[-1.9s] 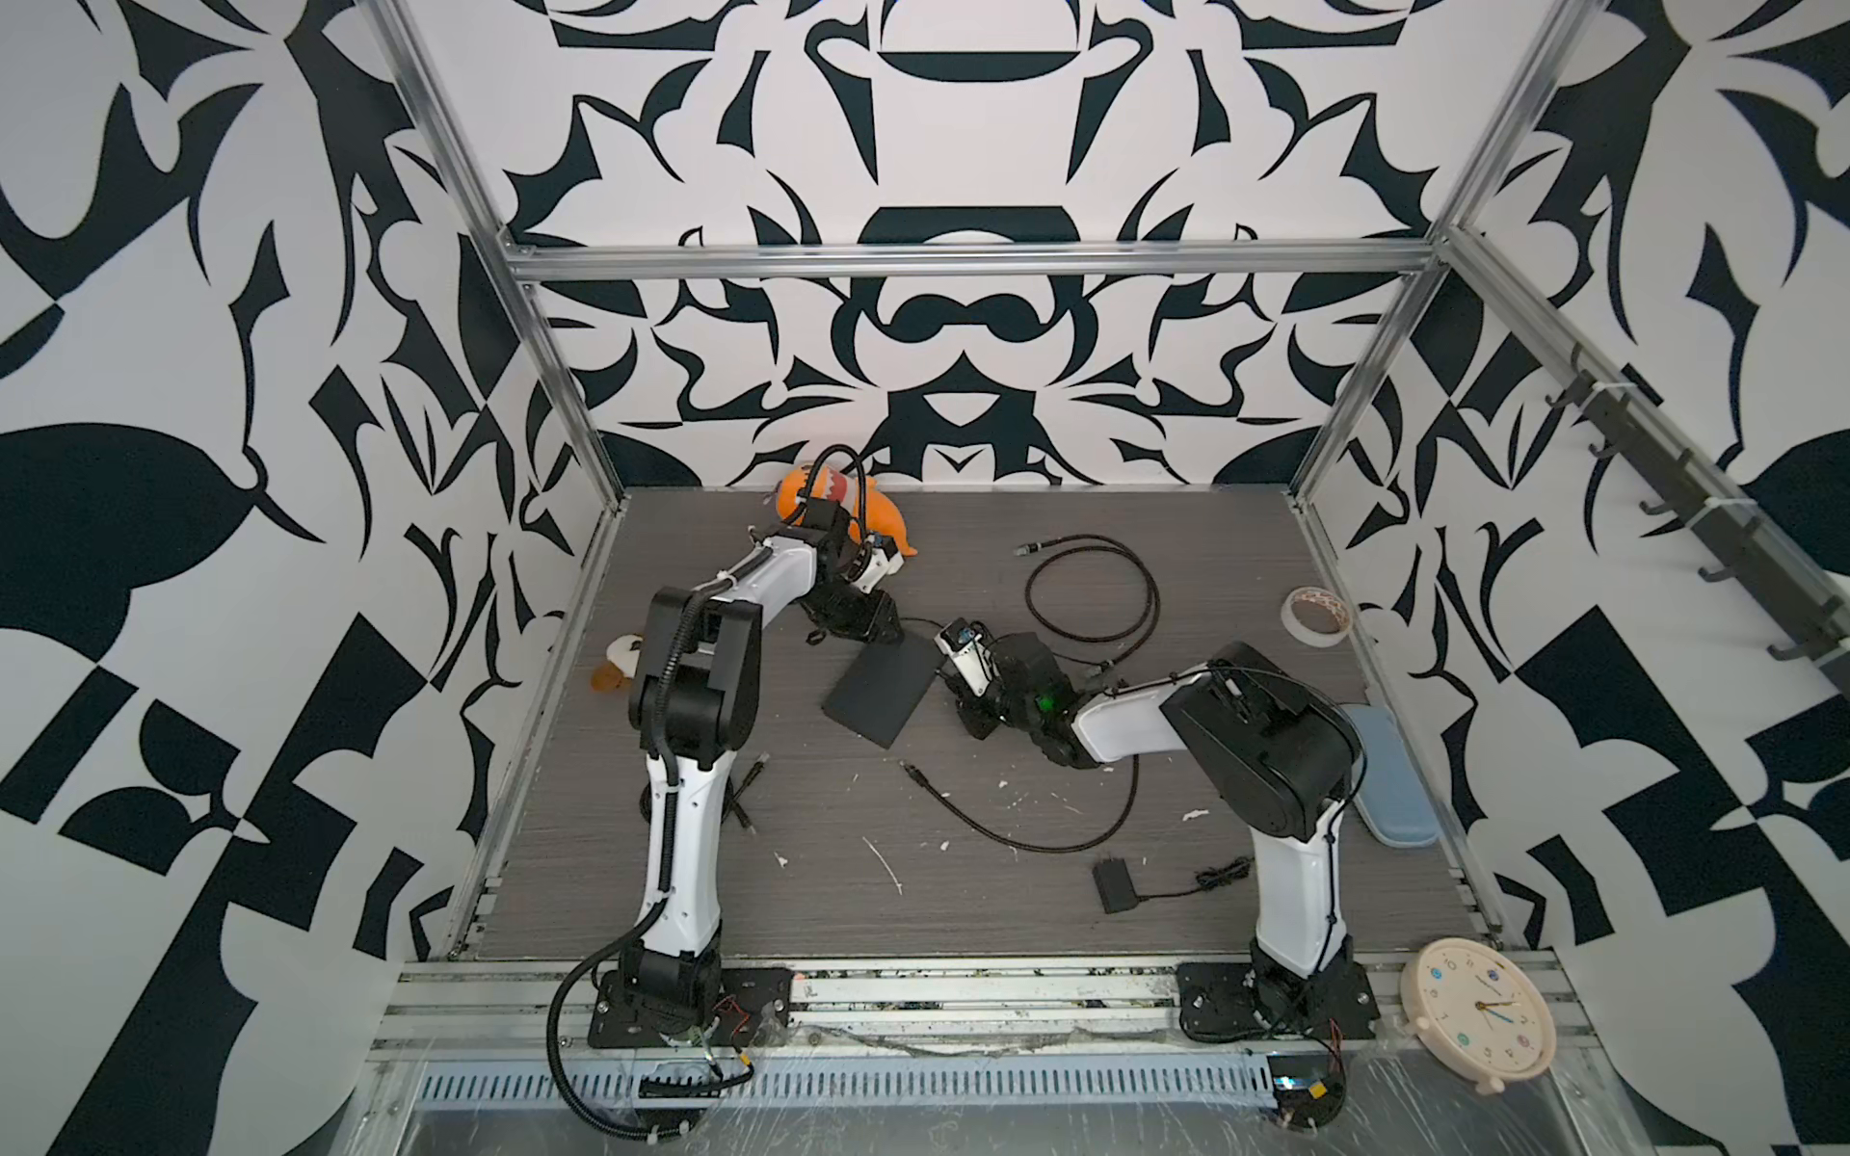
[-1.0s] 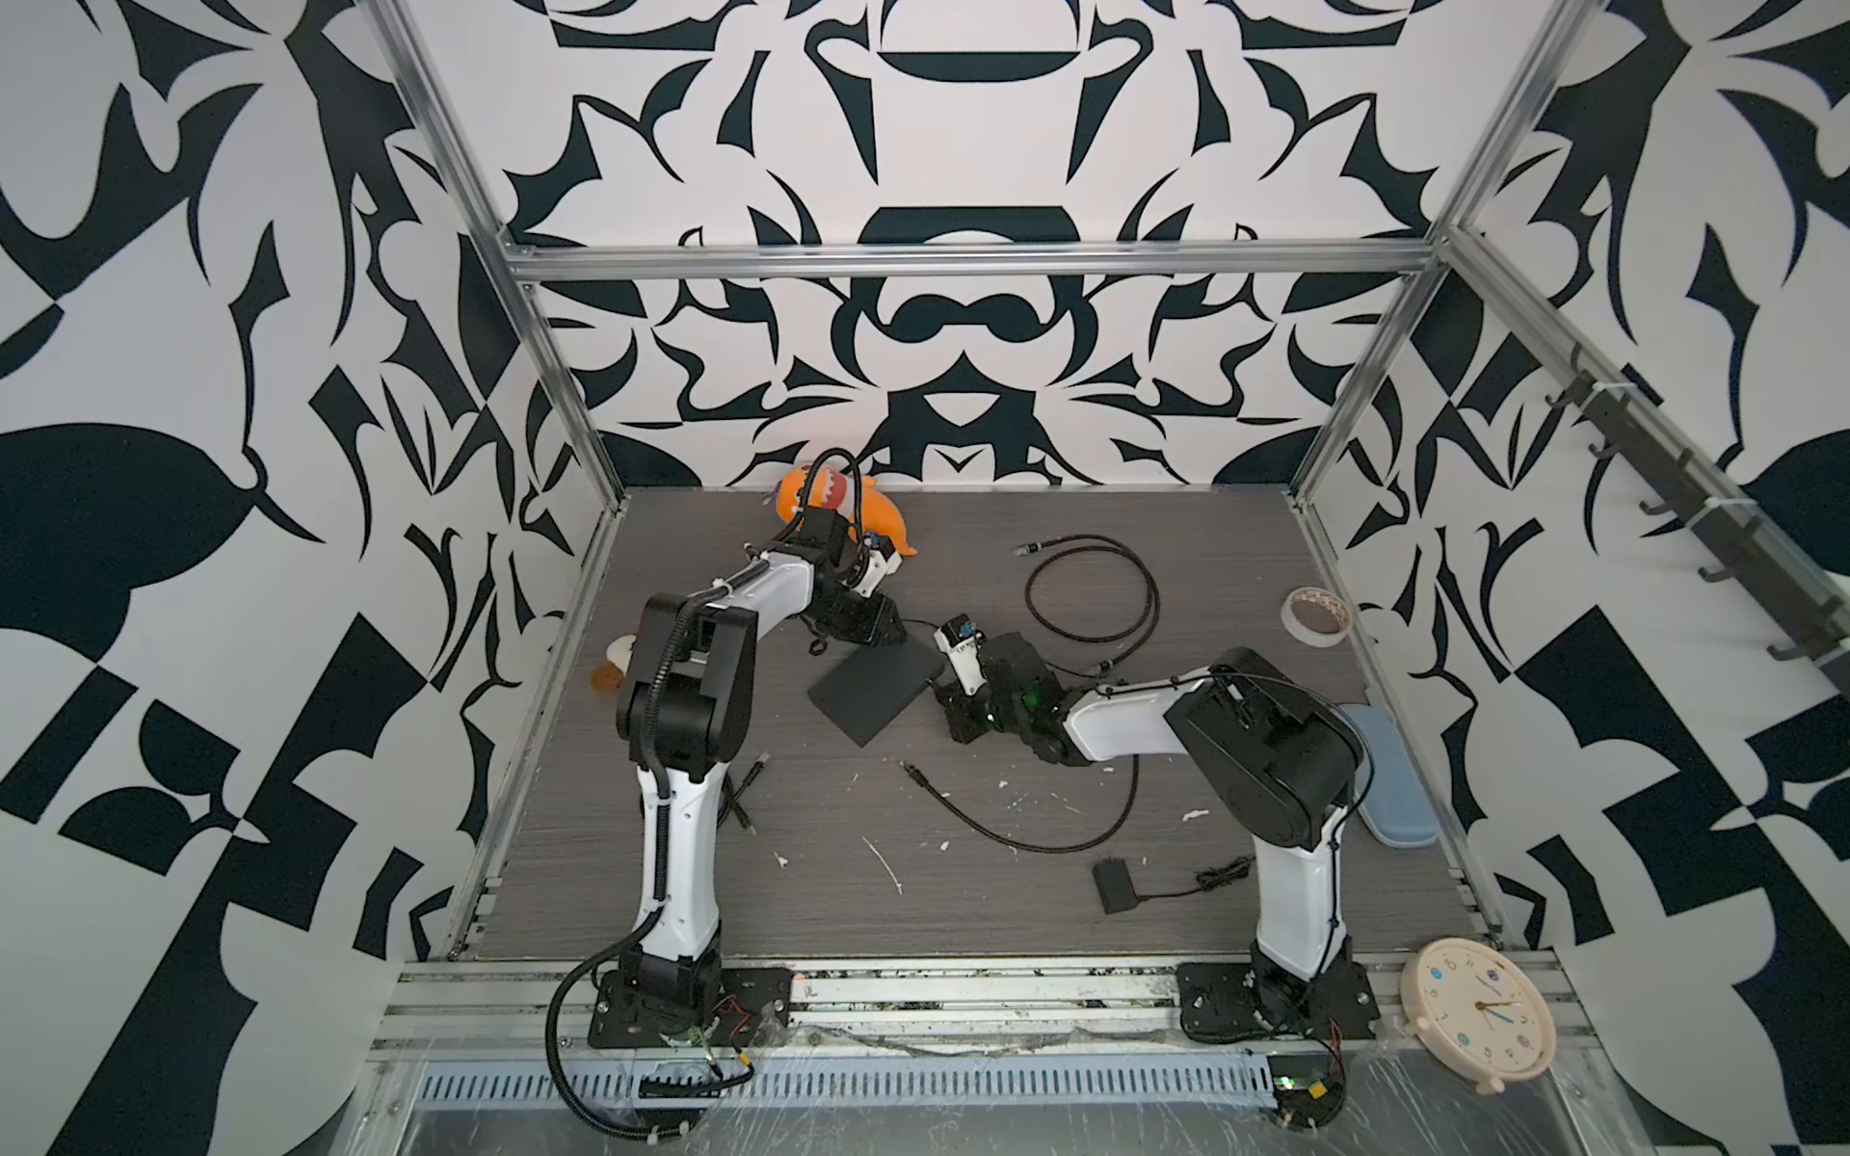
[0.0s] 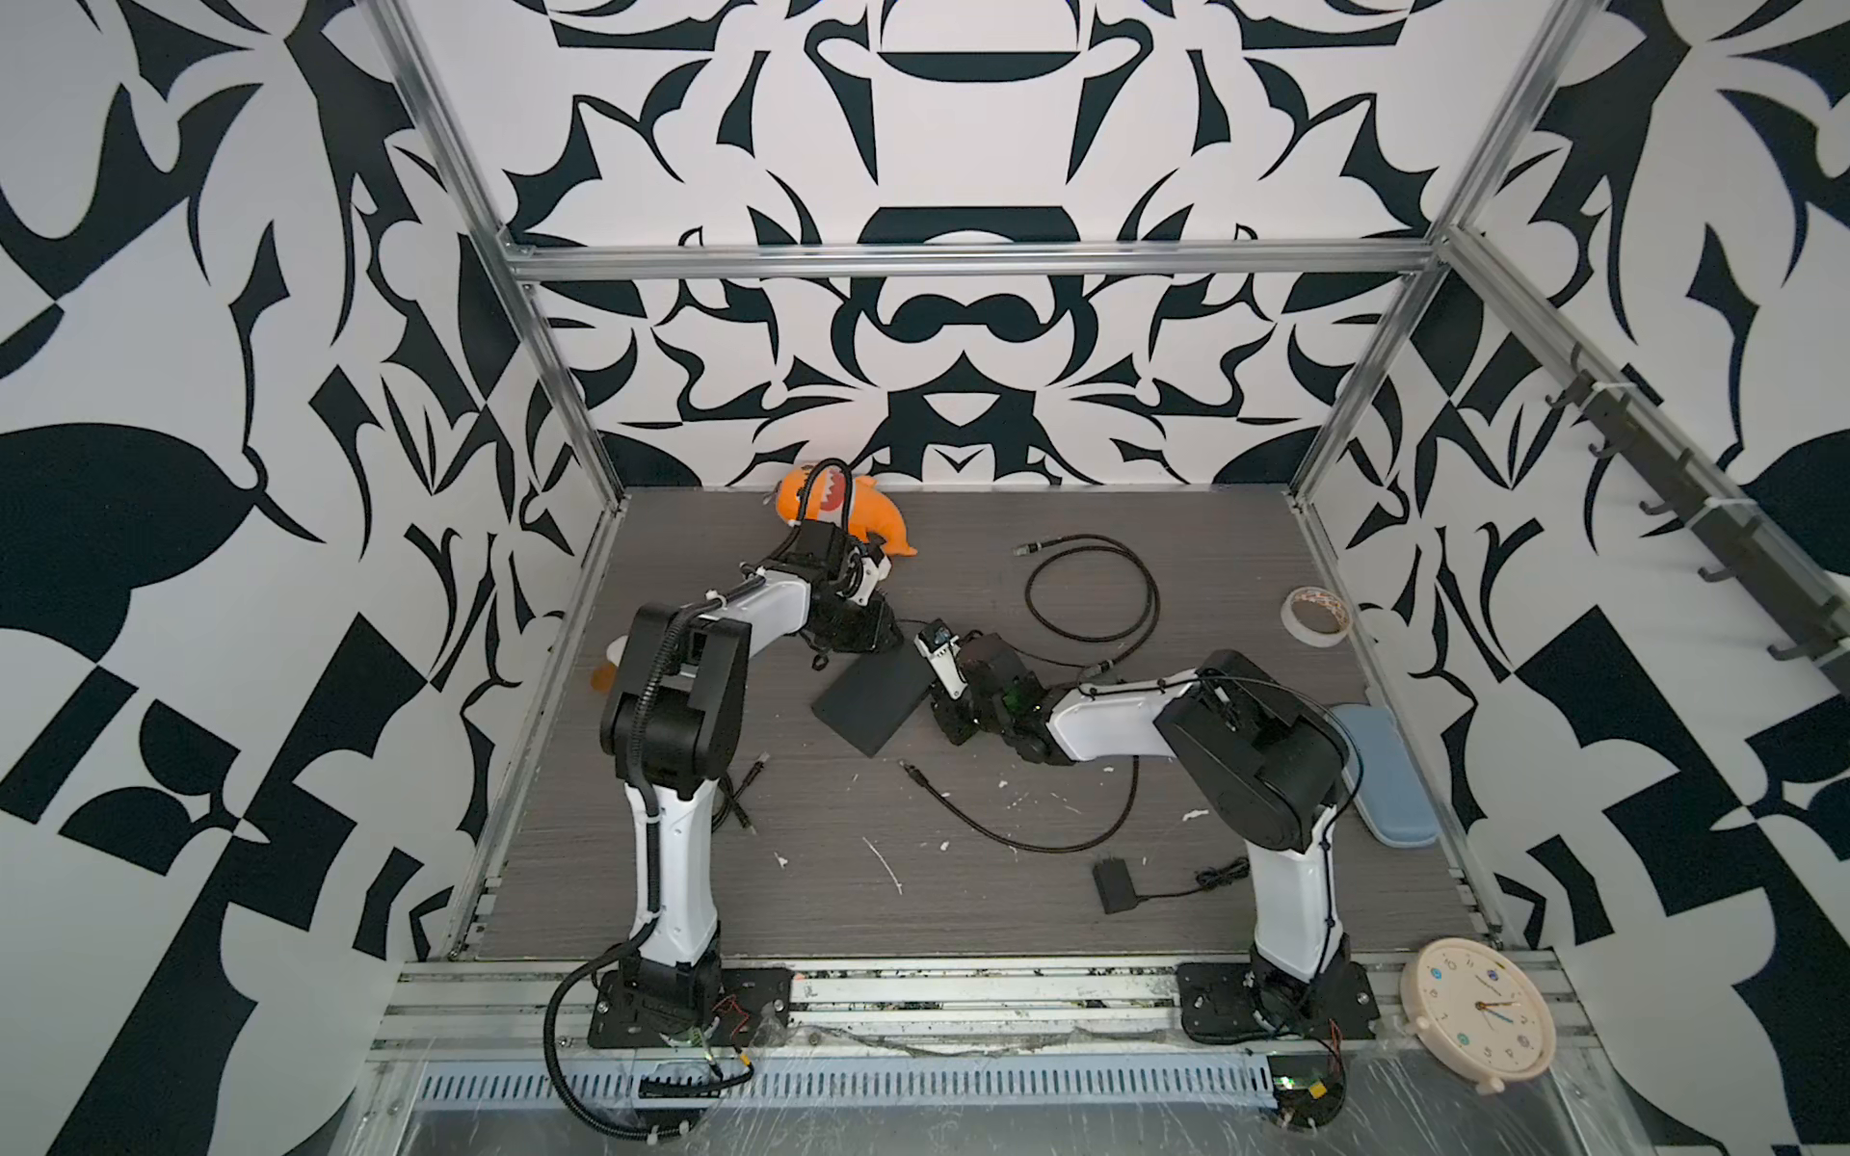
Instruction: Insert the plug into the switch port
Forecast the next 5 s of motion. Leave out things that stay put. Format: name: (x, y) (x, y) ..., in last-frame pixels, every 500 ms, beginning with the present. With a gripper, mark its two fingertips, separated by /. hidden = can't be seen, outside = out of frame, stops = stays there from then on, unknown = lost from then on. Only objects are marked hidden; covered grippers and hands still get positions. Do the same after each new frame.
robot's left gripper: (884, 647)/(905, 648) (872, 663)/(901, 658) (853, 655)/(886, 648) (848, 670)/(880, 662) (860, 675)/(885, 667) (855, 688)/(884, 678) (850, 664)/(882, 657) (866, 670)/(890, 662) (875, 656)/(888, 652) (878, 648)/(888, 645) (852, 672)/(875, 662)

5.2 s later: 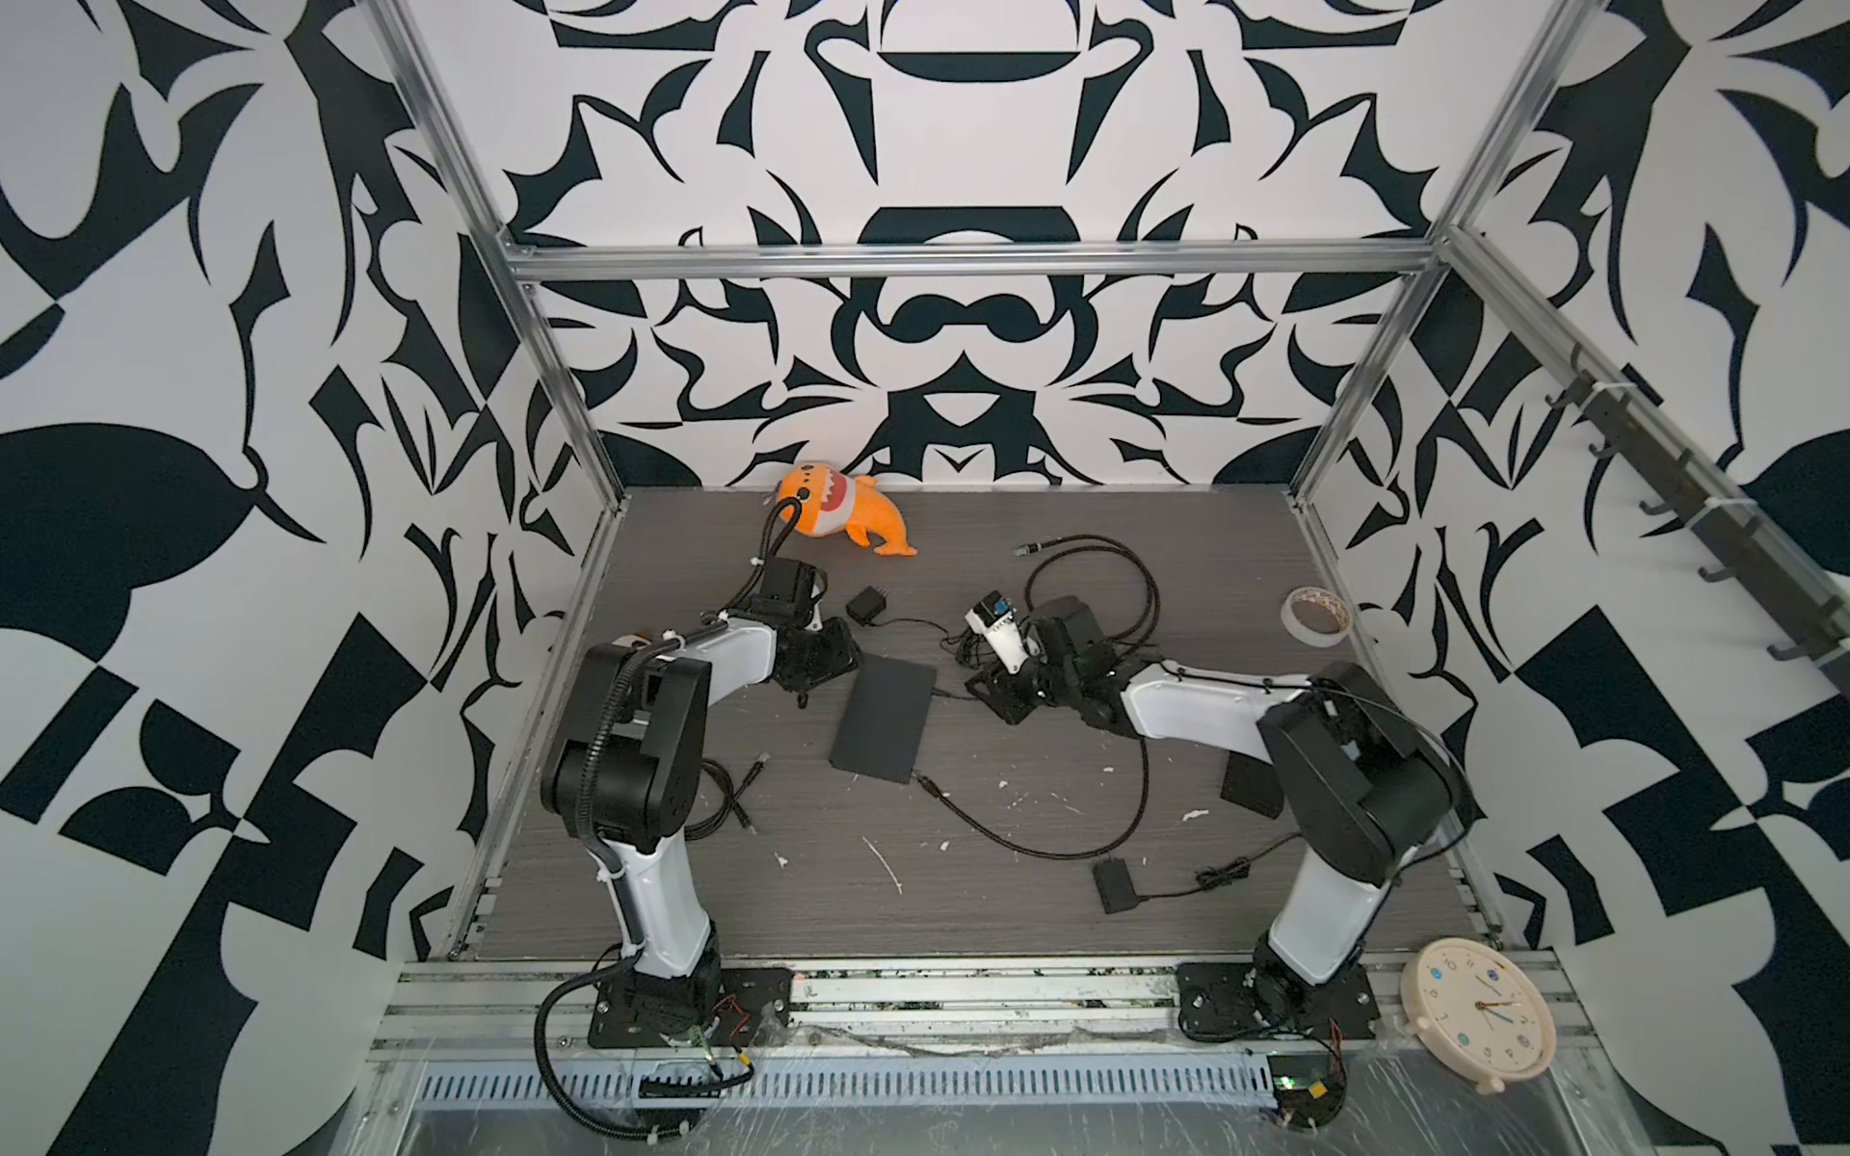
robot's left gripper: (831, 668)/(859, 656) (834, 683)/(862, 668) (853, 695)/(881, 682) (856, 696)/(881, 684) (868, 696)/(885, 689) (865, 692)/(881, 685) (789, 642)/(817, 630) (776, 681)/(806, 674) (848, 710)/(878, 700) (882, 709)/(907, 700) (832, 692)/(868, 679)
robot's right gripper: (966, 686)/(983, 672) (974, 706)/(987, 690) (958, 690)/(964, 675) (949, 705)/(953, 692) (951, 696)/(951, 696) (942, 693)/(944, 686) (979, 684)/(989, 661) (975, 686)/(1002, 675) (922, 708)/(950, 709) (892, 664)/(908, 665) (915, 653)/(938, 655)

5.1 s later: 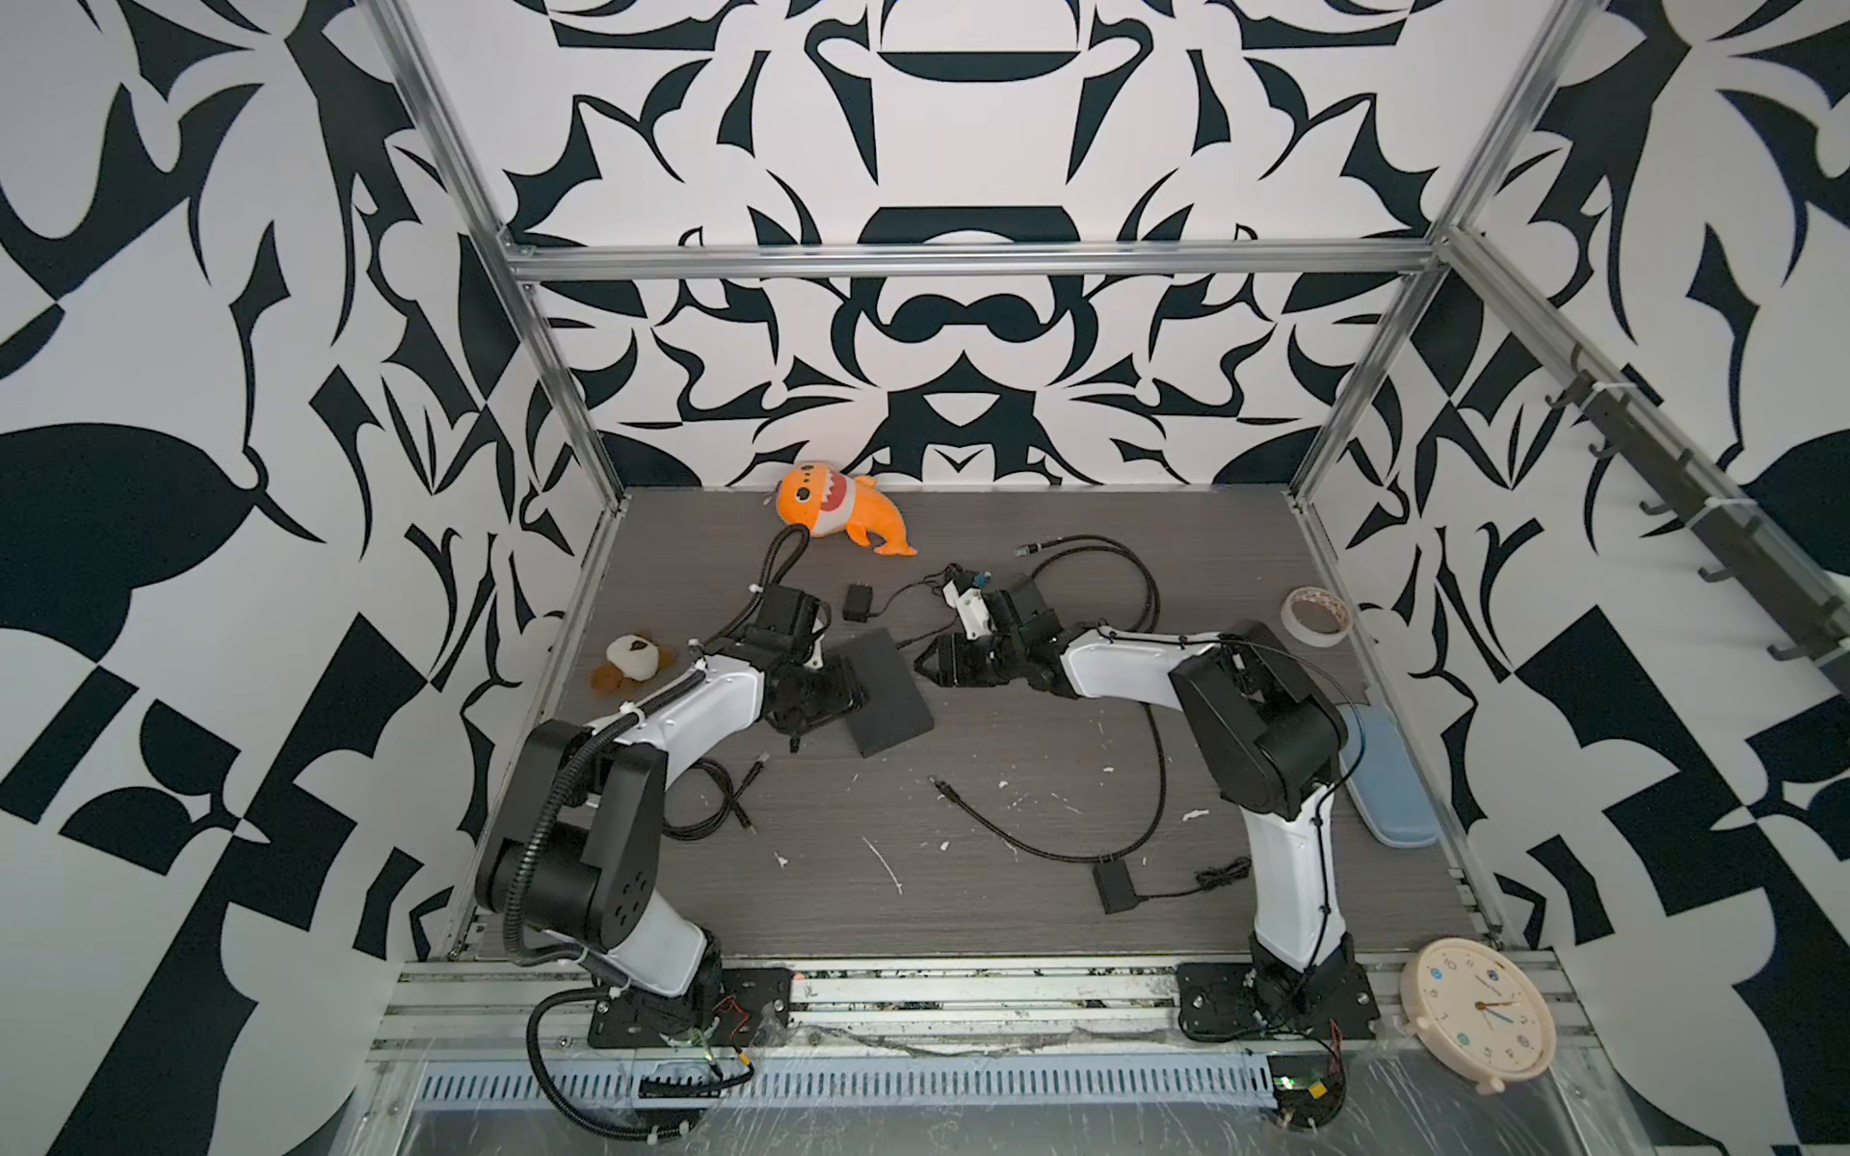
small coiled black cable: (697, 795) (697, 795) (697, 795) (697, 794) (698, 793) (724, 775) (787, 733) (773, 746) (787, 737) (828, 697) (843, 701)
robot's left gripper: (831, 712)/(867, 698) (860, 732)/(893, 717) (814, 667)/(842, 667) (751, 739)/(784, 753) (739, 766)/(770, 778) (764, 760)/(774, 765) (828, 705)/(851, 719) (818, 723)/(843, 737) (834, 724)/(840, 727) (880, 672)/(885, 676) (892, 678)/(896, 681)
robot's right gripper: (915, 666)/(938, 667) (914, 683)/(938, 681) (939, 674)/(966, 668) (955, 700)/(981, 695) (950, 712)/(976, 707) (967, 719)/(993, 713) (976, 715)/(1003, 709) (969, 706)/(996, 700) (972, 703)/(997, 697) (930, 661)/(954, 663) (907, 659)/(929, 665)

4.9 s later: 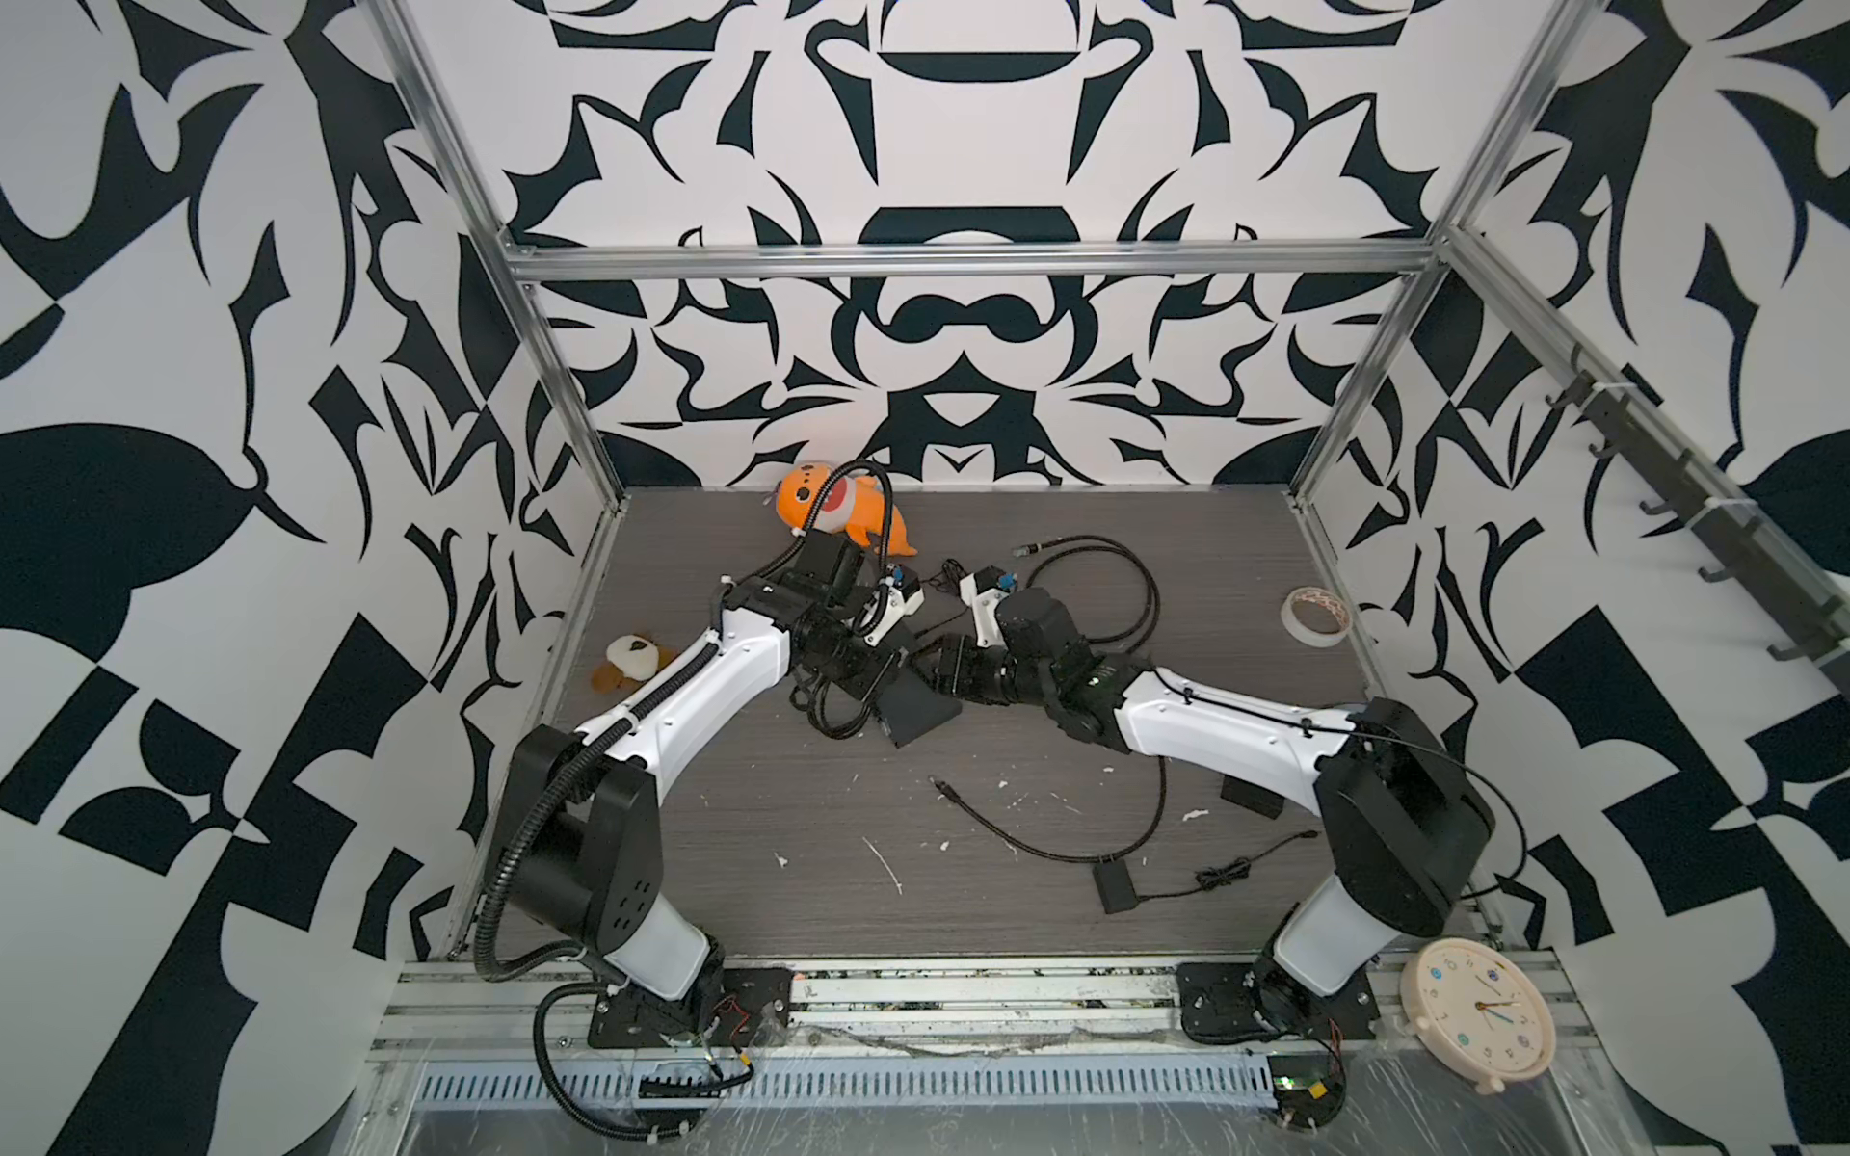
small coiled black cable: (841, 699) (847, 705) (850, 714) (884, 719) (882, 726) (880, 733) stops
robot's left gripper: (889, 675)/(894, 678) (894, 680)/(899, 684) (884, 674)/(900, 687) (897, 685)/(923, 702) (919, 670)/(943, 686) (929, 688)/(943, 698) (935, 696)/(940, 698) (935, 711)/(939, 714) stops
robot's right gripper: (910, 659)/(932, 665) (896, 647)/(912, 652) (911, 659)/(911, 659) (942, 666)/(943, 666) (938, 667)/(939, 667) (940, 664)/(941, 664) (949, 653)/(957, 659) (970, 652)/(981, 657) (957, 681)/(967, 684) (945, 694)/(950, 696) (947, 692)/(948, 693)

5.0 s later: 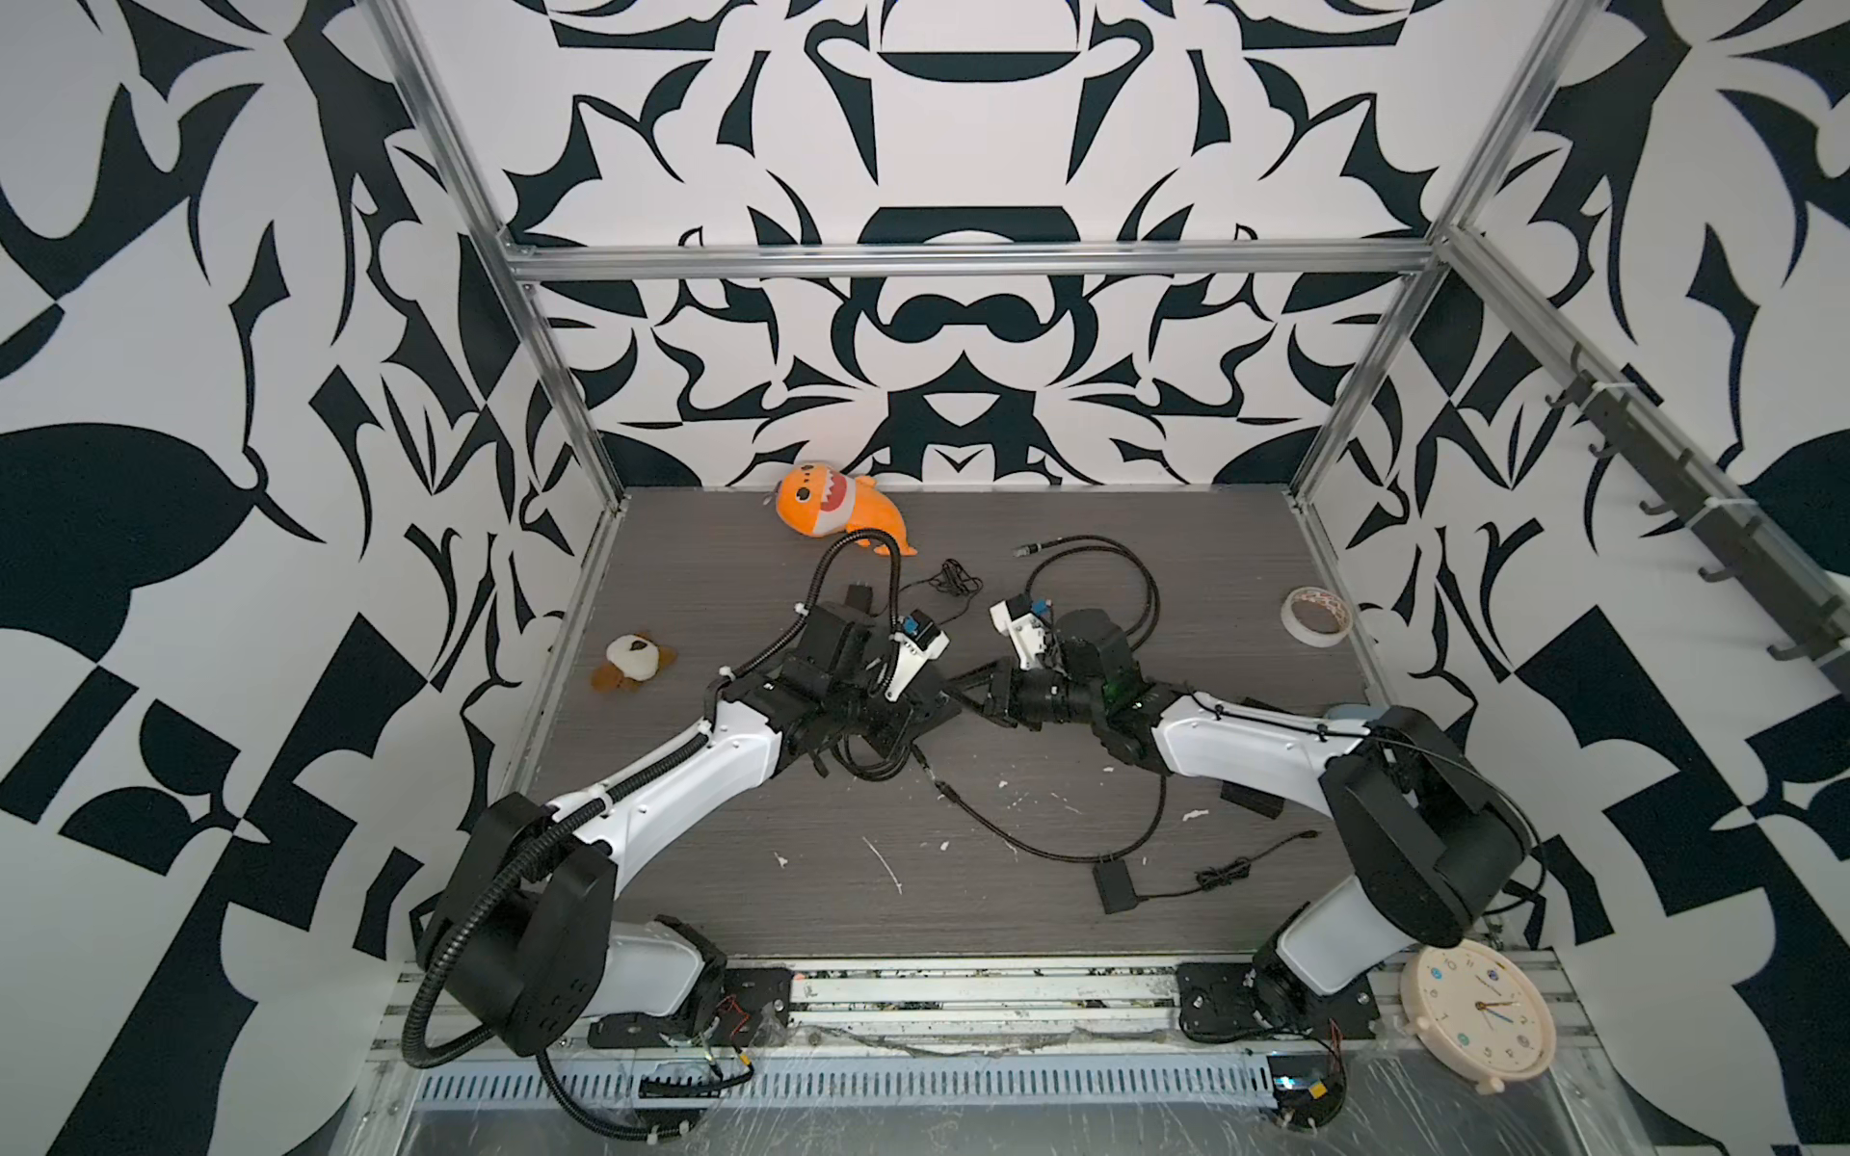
small coiled black cable: (873, 743) (870, 737) (865, 735) (864, 733) (864, 732) (854, 728) (819, 709) (791, 739) (805, 754) (834, 758) (855, 765)
robot's left gripper: (929, 708)/(939, 718) (928, 709)/(938, 717) (922, 705)/(931, 712) (922, 706)/(927, 709) (922, 702)/(930, 708) (921, 703)/(925, 707) (865, 684)/(870, 687) (843, 728)/(848, 731) (868, 751)/(872, 754) (892, 741)/(897, 744) (901, 755)/(906, 757)
robot's right gripper: (948, 692)/(948, 692) (945, 685)/(945, 686) (943, 685)/(943, 685) (942, 684)/(942, 684) (942, 684)/(942, 684) (940, 684)/(945, 688) (977, 660)/(996, 664) (964, 653)/(989, 654) (962, 656)/(987, 656) (956, 679)/(979, 673) (954, 678)/(975, 668)

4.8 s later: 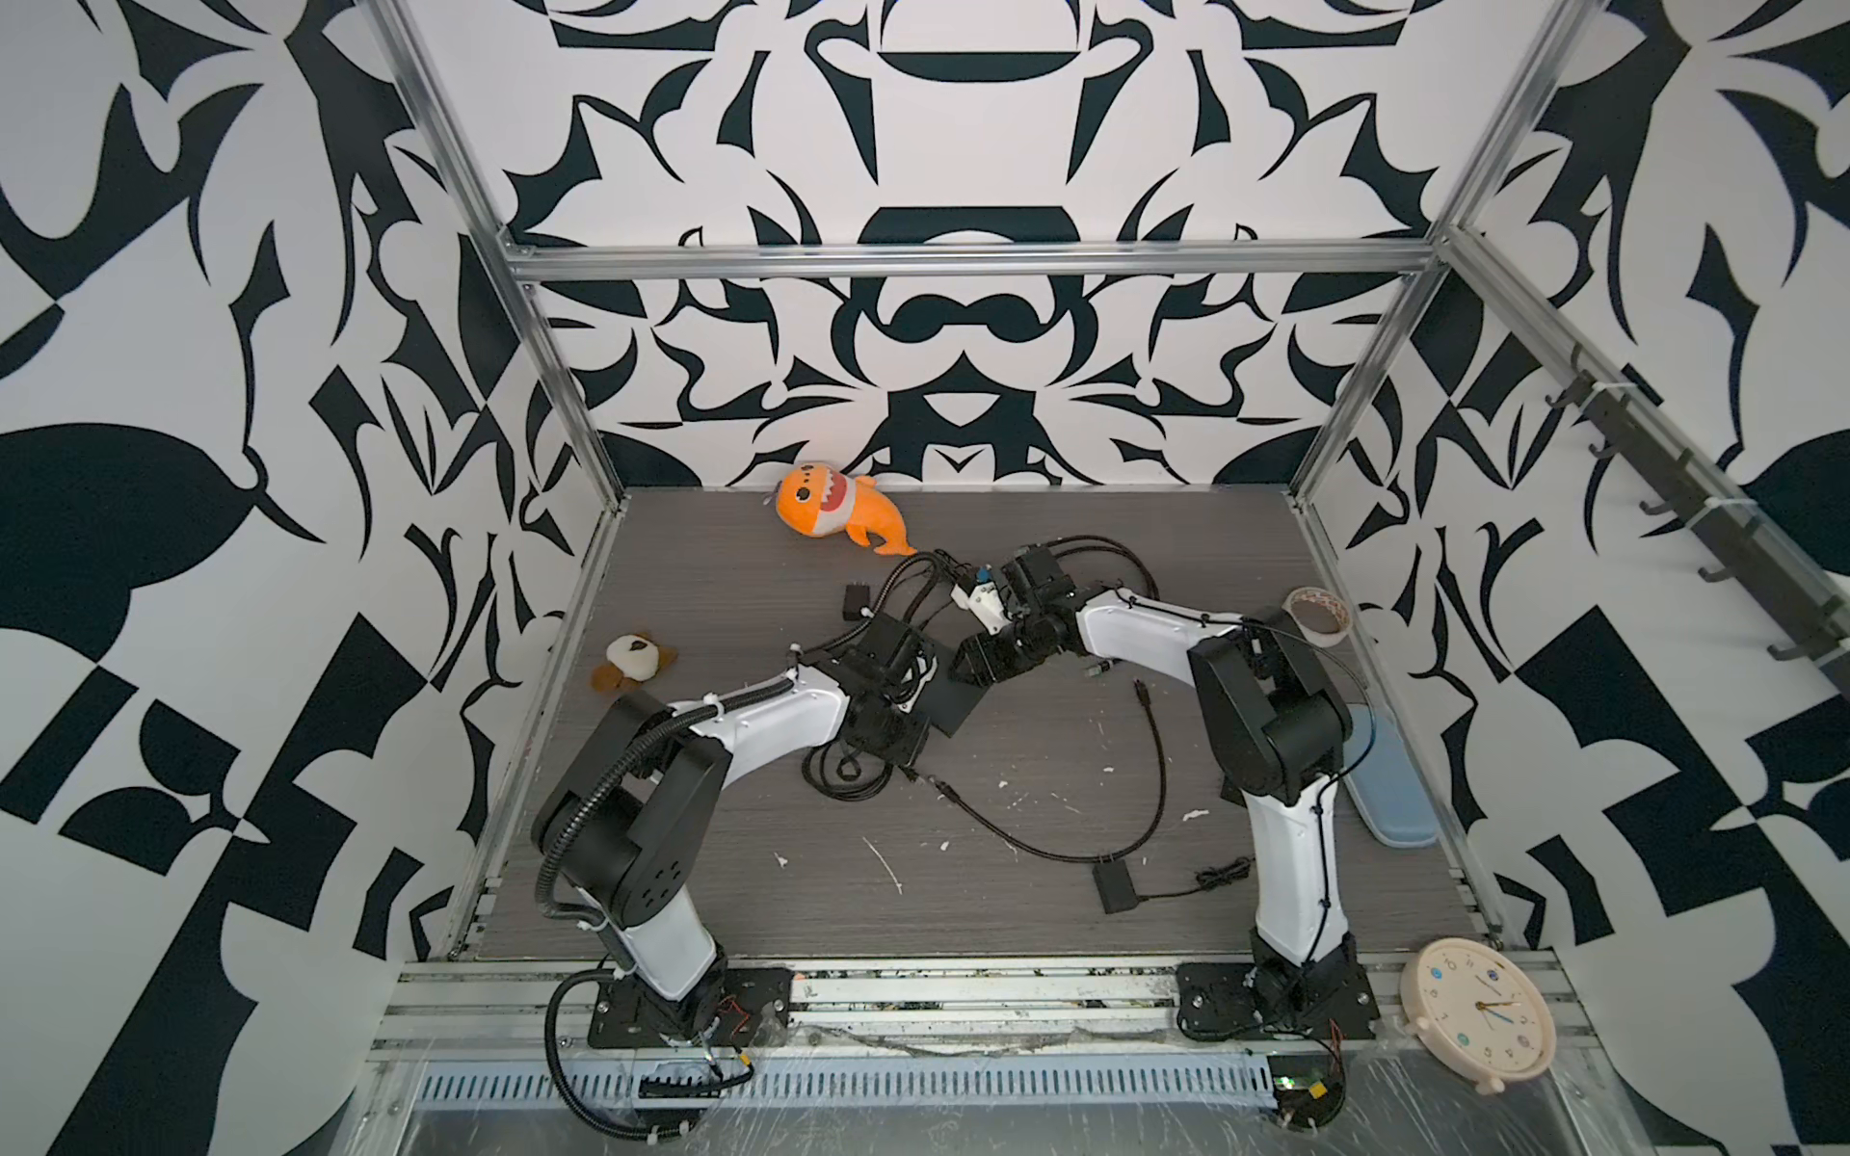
robot's left gripper: (906, 744)/(911, 746) (903, 746)/(909, 748) (909, 739)/(914, 741) (911, 736)/(917, 738) (912, 733)/(917, 735) (912, 729)/(917, 731) (913, 727)/(918, 730) (922, 722)/(927, 725) (919, 723)/(924, 725) (904, 715)/(919, 722) (886, 703)/(913, 714)

